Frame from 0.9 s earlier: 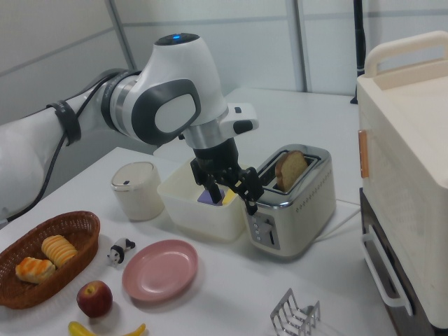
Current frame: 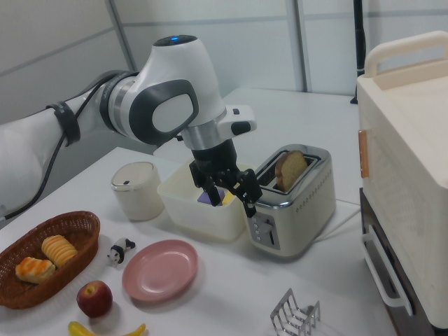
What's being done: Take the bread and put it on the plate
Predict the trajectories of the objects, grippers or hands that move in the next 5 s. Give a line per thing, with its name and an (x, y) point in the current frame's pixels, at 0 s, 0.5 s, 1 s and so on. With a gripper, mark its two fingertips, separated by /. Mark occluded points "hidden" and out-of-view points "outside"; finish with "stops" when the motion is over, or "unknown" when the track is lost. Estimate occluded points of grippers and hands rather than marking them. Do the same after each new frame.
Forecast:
slice of bread: (293, 182) (293, 182) (293, 182) (293, 182) (293, 182) (293, 182) (294, 173) (295, 159) (285, 144) (272, 131) (232, 172)
gripper: (252, 214)/(220, 205) (263, 202)/(231, 193) (286, 183)/(259, 170) (295, 176)/(271, 160) (288, 172)/(264, 156) (288, 175)/(272, 165) (284, 170)/(281, 169) (284, 148)/(282, 146) (277, 109)/(275, 107) (260, 115)/(257, 113) (223, 152)/(221, 150)

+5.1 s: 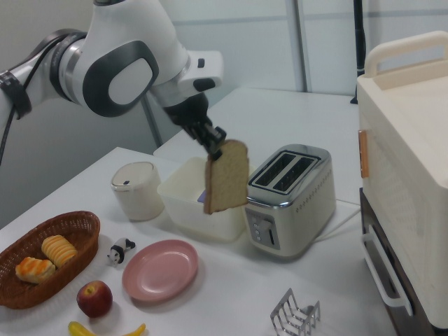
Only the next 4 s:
slice of bread: (227, 176) (196, 201) (170, 224) (163, 243) (161, 252) (162, 257) (162, 260) stops
gripper: (219, 156)/(216, 155) (184, 177)/(182, 176) (165, 203)/(163, 202) (160, 223)/(157, 222) (152, 231)/(148, 230) (156, 230)/(130, 224) (171, 205)/(143, 198) (209, 203)/(181, 194) (237, 215)/(206, 205)

